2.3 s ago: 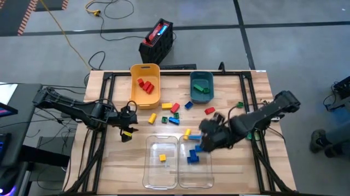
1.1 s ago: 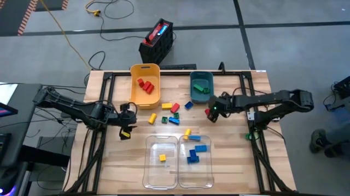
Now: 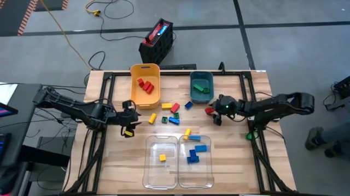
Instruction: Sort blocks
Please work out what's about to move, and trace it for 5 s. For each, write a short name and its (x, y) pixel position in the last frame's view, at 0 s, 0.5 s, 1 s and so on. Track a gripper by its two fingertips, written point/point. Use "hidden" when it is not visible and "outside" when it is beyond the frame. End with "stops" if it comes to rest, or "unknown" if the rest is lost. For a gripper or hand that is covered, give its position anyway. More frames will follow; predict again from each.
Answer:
red block: (209, 111) (209, 110) (206, 109) (191, 93) (177, 97) (174, 105) (172, 107) (171, 108) (169, 109) (169, 108) (152, 89)
robot's left gripper: (141, 115)/(142, 122) (141, 116)/(142, 123) (142, 112)/(143, 119) (152, 97)/(155, 104) (167, 97)/(171, 104) (174, 108)/(175, 116) (175, 105)/(175, 114) (175, 105)/(175, 113) (175, 107)/(175, 113) (175, 107)/(175, 112) (161, 94)/(162, 98)
robot's right gripper: (207, 114)/(209, 106) (205, 113)/(206, 109) (201, 112)/(202, 108) (187, 93)/(188, 89) (173, 96)/(174, 91) (170, 109)/(171, 103) (169, 109)/(170, 104) (167, 111)/(167, 106) (166, 114)/(166, 107) (168, 114)/(168, 101) (182, 108)/(185, 95)

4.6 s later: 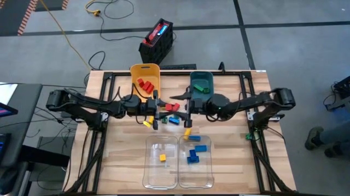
red block: (168, 107) (148, 85) (146, 77) (142, 89) (141, 94) (142, 99) (142, 99) (142, 99) (142, 99) hidden (142, 99)
robot's left gripper: (175, 107)/(175, 112) (154, 87)/(155, 91) (147, 79)/(149, 81) (142, 93)/(143, 96) (139, 96)/(141, 99) (139, 86)/(142, 92) (150, 76)/(153, 84) (157, 96)/(159, 104) (155, 106)/(156, 114) (160, 100)/(161, 107) (169, 110)/(166, 115)
robot's right gripper: (170, 110)/(171, 97) (187, 110)/(190, 97) (192, 114)/(195, 101) (193, 115)/(196, 102) (192, 114)/(196, 101) (192, 114)/(196, 102) (192, 112)/(196, 100) (197, 109)/(203, 98) (205, 116)/(211, 107) (203, 115)/(209, 106) (199, 127)/(205, 118)

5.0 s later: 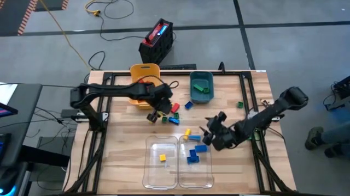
red block: (175, 108) (175, 108) hidden (174, 108) (174, 107) (174, 107) hidden hidden (142, 86) (140, 90) (139, 91)
robot's left gripper: (169, 110)/(166, 115) (178, 99)/(177, 105) (174, 103)/(176, 108) (175, 101)/(178, 110) (174, 103)/(177, 112) (176, 106)/(177, 110) (179, 99)/(179, 103) (160, 78)/(161, 83) (145, 80)/(147, 83) (143, 86)/(146, 91) (149, 71)/(152, 78)
robot's right gripper: (199, 127)/(205, 118) (204, 130)/(210, 122) stops

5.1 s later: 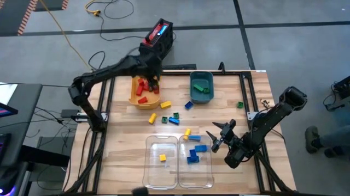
robot's left gripper: (154, 74)/(156, 81) (166, 99)/(167, 105) (169, 99)/(169, 106) (167, 102)/(168, 108) (167, 105)/(167, 110) (175, 100)/(175, 104) (180, 116)/(178, 120) (168, 144)/(166, 148) (162, 144)/(161, 149) (164, 144)/(163, 150) (170, 138)/(167, 145)

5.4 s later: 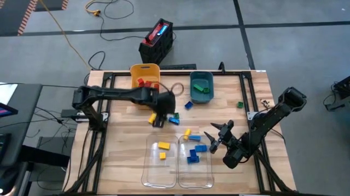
long blue block: (174, 120) (174, 121) (174, 121) (175, 123) (176, 123) hidden hidden hidden hidden (185, 142) (190, 152)
robot's left gripper: (169, 113)/(167, 119) (169, 113)/(167, 119) (172, 117)/(170, 123) (170, 119)/(168, 124) (170, 118)/(168, 123) (175, 117)/(170, 123) (178, 122)/(172, 128) (176, 123)/(174, 124) (177, 113)/(176, 115) (185, 138)/(184, 140) (193, 153)/(192, 155)

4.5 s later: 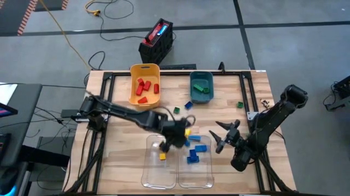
long blue block: (185, 142) (190, 152) (190, 151) (188, 148) stops
robot's left gripper: (185, 138)/(184, 140) (193, 153)/(192, 155) (196, 149)/(193, 155) (188, 138)/(185, 145) (162, 123)/(162, 130) (159, 120)/(160, 127) (160, 117)/(161, 124) (159, 117)/(159, 124) stops
robot's right gripper: (209, 131)/(216, 122) (209, 131)/(215, 122) (209, 132)/(216, 123) (212, 132)/(218, 123) (219, 114)/(225, 104) (237, 135)/(241, 125) (244, 136)/(245, 123) (242, 138)/(244, 125) (248, 140)/(246, 128) (253, 139)/(248, 128) (250, 139)/(246, 130)

